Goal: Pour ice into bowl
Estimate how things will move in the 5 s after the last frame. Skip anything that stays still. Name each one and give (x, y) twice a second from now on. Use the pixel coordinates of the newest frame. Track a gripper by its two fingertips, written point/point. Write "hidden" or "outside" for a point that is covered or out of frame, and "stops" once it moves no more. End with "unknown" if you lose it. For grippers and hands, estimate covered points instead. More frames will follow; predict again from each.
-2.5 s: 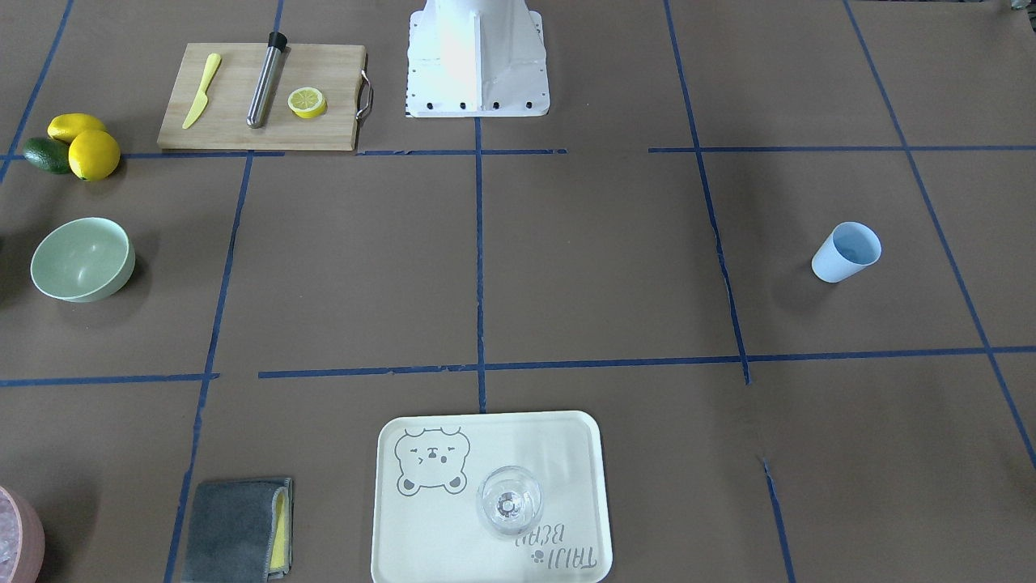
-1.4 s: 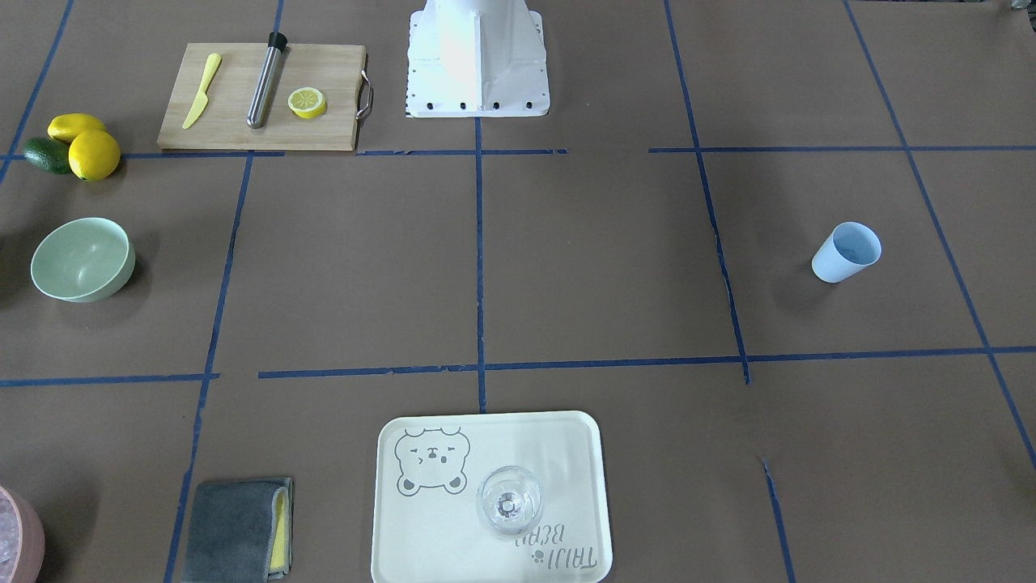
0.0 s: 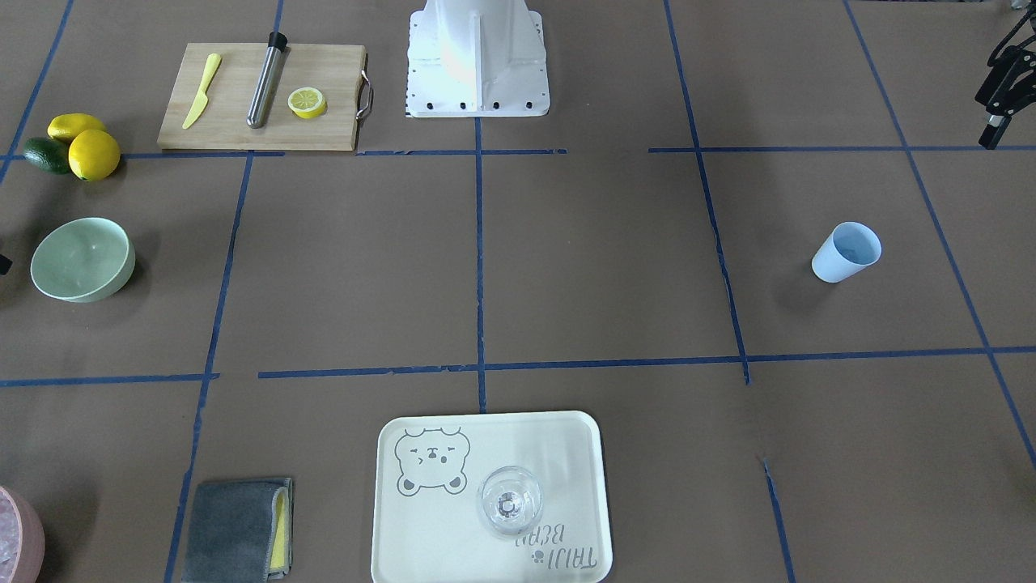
light green bowl: (83, 261) (83, 261) (84, 259) (89, 254) (126, 249) (165, 243) (216, 236) (281, 227) (338, 224) (378, 222) (404, 217)
robot's left gripper: outside/(990, 147) outside/(979, 139) (997, 162)/(929, 156) (988, 165)/(921, 159) (942, 169)/(881, 164) (880, 177)/(824, 177) (855, 188)/(803, 191) (875, 205)/(825, 208) (879, 223)/(828, 228) (872, 241)/(822, 247) (861, 254)/(812, 261)
robot's right gripper: (6, 271)/outside (69, 271)/(17, 271) (72, 265)/(26, 265) (57, 259)/(54, 259) (78, 243)/(76, 243) (129, 247)/(128, 247) (199, 238)/(198, 238) (259, 228)/(257, 228) (313, 226)/(311, 226) (341, 221)/(339, 221) (373, 215)/(371, 214)

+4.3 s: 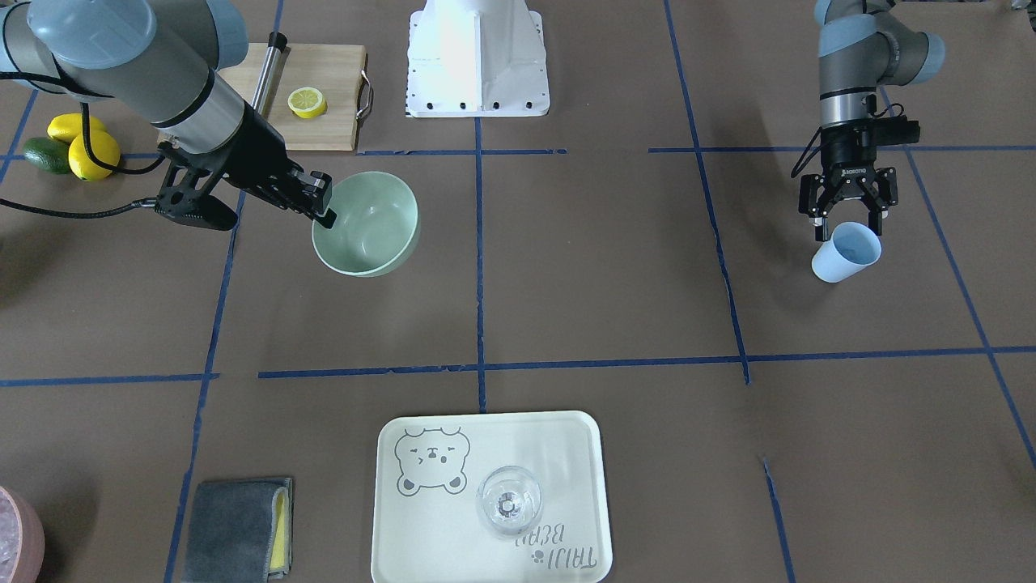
light green bowl: (366, 225) (392, 219) (417, 214) (424, 213) (484, 204) (534, 212) (561, 232) (584, 251) stops
light blue cup: (845, 253) (845, 253) (845, 253) (847, 253) (861, 244) (864, 237) (855, 231) (840, 226) (775, 222) (710, 218) (651, 214)
robot's left gripper: (874, 235)/(824, 241) (866, 249)/(817, 255) (860, 259)/(811, 266) (862, 264)/(826, 270) (881, 257)/(843, 257) (881, 257)/(839, 256) (866, 254)/(823, 251) (858, 246)/(811, 243) (825, 246)/(775, 248) (736, 246)/(688, 249) (680, 231)/(637, 239)
robot's right gripper: (330, 224)/(328, 224) (361, 217)/(359, 217) (382, 213)/(380, 213) (393, 210)/(390, 209) (448, 197)/(446, 197) (523, 216)/(521, 216) (545, 243)/(543, 242) (576, 242)/(539, 236) (546, 233)/(492, 226) (459, 226)/(405, 222) (419, 213)/(364, 216)

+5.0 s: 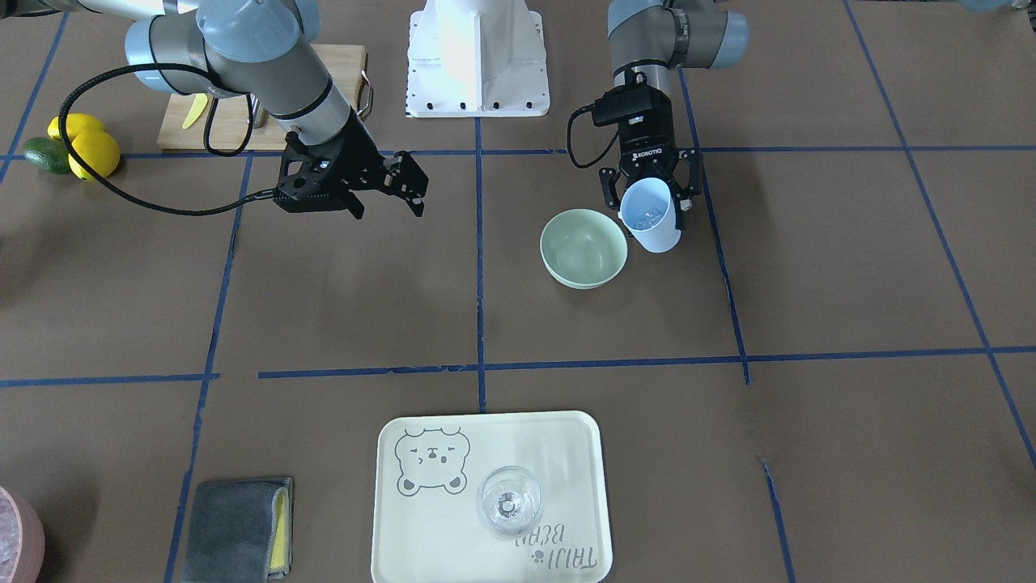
light blue cup: (651, 214) (649, 213) (648, 212) (653, 212) (660, 212) (661, 212) (662, 212) (656, 208) (654, 202) (666, 196) (693, 201)
clear ice cubes: (649, 220) hidden hidden hidden hidden hidden (578, 258) stops
robot's left gripper: (682, 232)/(639, 239) (673, 224)/(639, 235) (670, 220)/(650, 234) (668, 218)/(660, 233) (673, 216)/(674, 232) (672, 215)/(678, 231) (672, 216)/(678, 231) (670, 213)/(675, 228) (659, 211)/(660, 221) (669, 202)/(662, 208) (714, 223)/(688, 223)
robot's right gripper: (420, 214)/(365, 216) (417, 212)/(362, 216) (418, 212)/(363, 216) (421, 211)/(366, 215) (423, 210)/(368, 214) (424, 209)/(369, 213) (424, 210)/(368, 214) (423, 210)/(369, 214) (424, 209)/(369, 213) (438, 202)/(384, 207) (509, 207)/(454, 212)

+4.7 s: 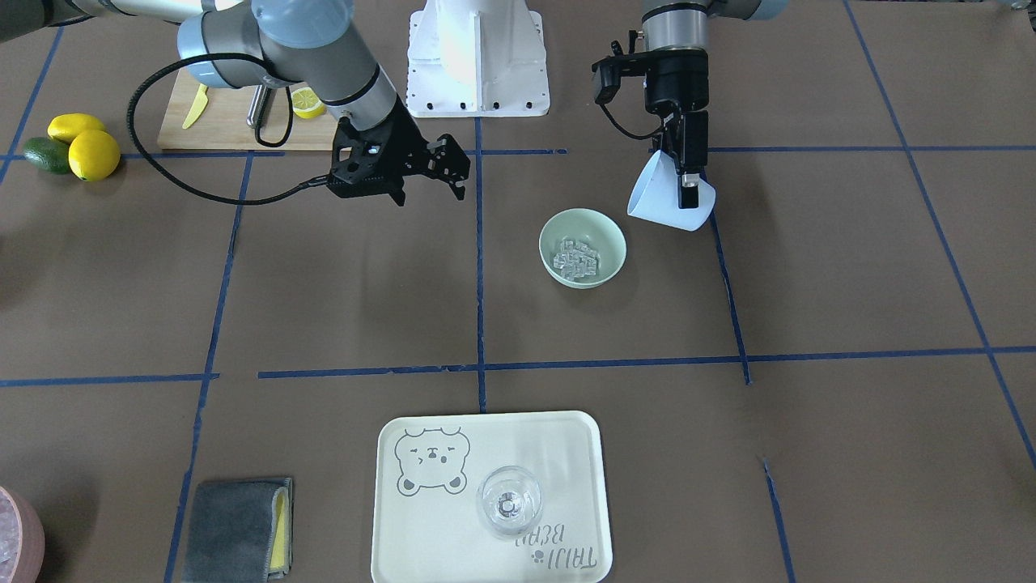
light green bowl: (583, 249) (583, 249) (583, 249) (583, 249) (599, 240) (558, 234) (479, 230) (397, 227) (298, 232) (266, 233) (233, 235)
light blue cup: (670, 194) (706, 204) (742, 215) (778, 225) (805, 226) (832, 228) (859, 231) (883, 235) (879, 246) (869, 249) (860, 252)
clear ice cubes: (576, 259) (576, 259) (576, 259) (576, 259) (596, 247) (559, 239) (483, 235) (405, 232) (309, 236) (278, 238) (248, 240)
robot's left gripper: (688, 210)/(674, 213) (727, 228)/(698, 228) (774, 244)/(731, 240) (813, 248)/(764, 243) (842, 248)/(792, 243) (874, 246)/(822, 242) (883, 245)/(833, 239) (899, 254)/(855, 248) (892, 264)/(851, 261) (872, 268)/(834, 266) (867, 269)/(829, 268)
robot's right gripper: (458, 198)/(403, 204) (538, 218)/(483, 222) (584, 246)/(530, 248) (586, 252)/(541, 254) (568, 246)/(562, 246) (556, 243)/(554, 243) (462, 234)/(459, 235) (359, 238)/(356, 239) (263, 245)/(260, 245) (197, 252)/(193, 252) (185, 250)/(181, 250)

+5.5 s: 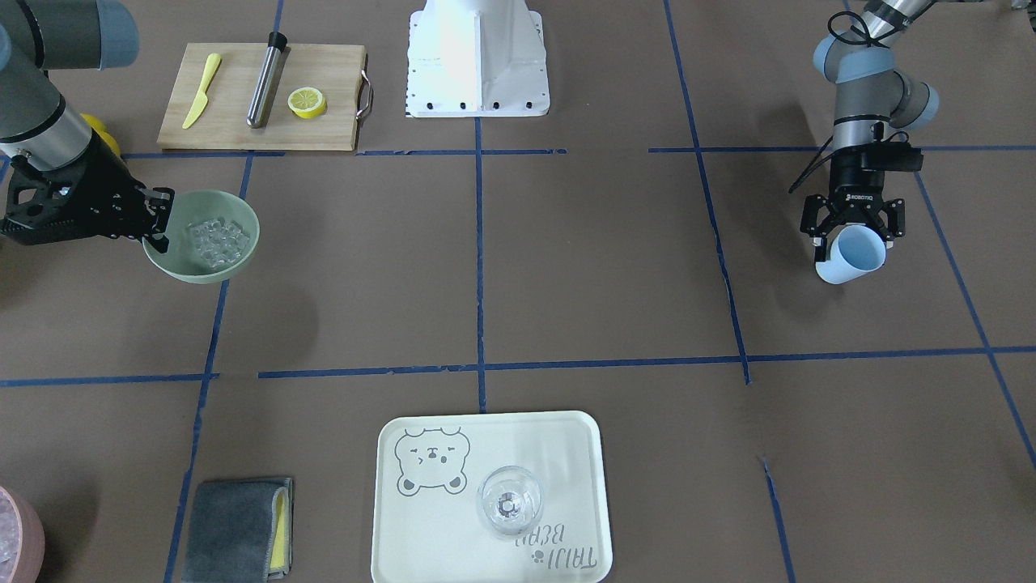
light green bowl: (201, 236) (190, 235) (176, 234) (125, 239) (82, 244) (89, 251) (97, 257) stops
clear ice cubes: (217, 241) (206, 240) (192, 240) (143, 244) (101, 249) (109, 255) (118, 262) stops
robot's left gripper: (876, 265)/(822, 263) (884, 259)/(827, 256) (887, 241)/(828, 235) (913, 245)/(848, 235) (958, 240)/(887, 225) (984, 228)/(912, 208) (1007, 223)/(933, 202) (1006, 223)/(934, 203) (1028, 234)/(952, 216) outside/(1010, 222) outside/(1032, 203)
robot's right gripper: (167, 249)/(164, 250) (155, 247)/(152, 248) (133, 244)/(130, 244) (76, 244)/(73, 244) (50, 252)/(47, 253) (63, 263)/(60, 264) (81, 263)/(66, 265) (75, 258)/(25, 268) (26, 262)/outside outside outside

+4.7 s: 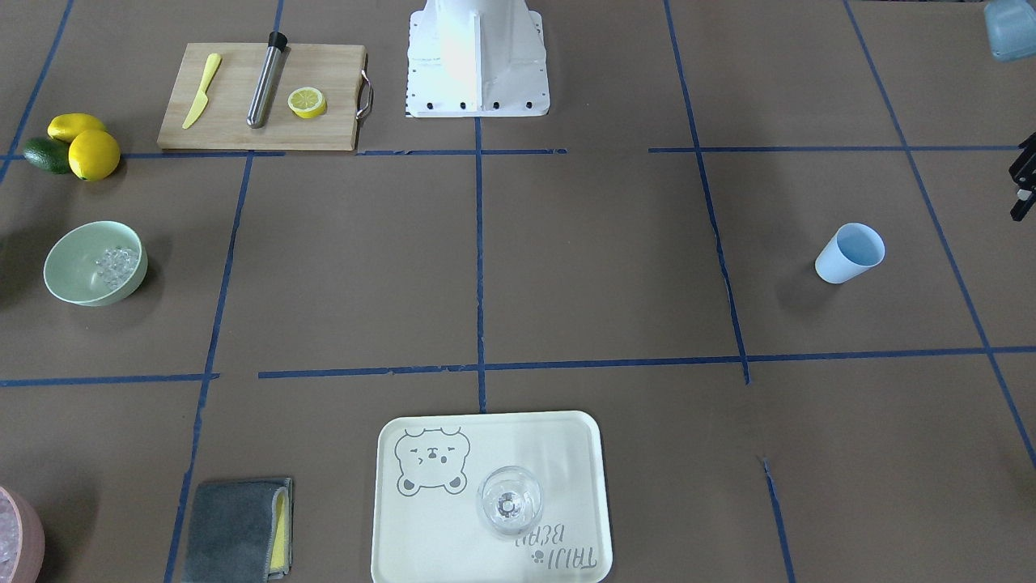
robot's left gripper: outside/(1018, 218) outside outside outside outside stops

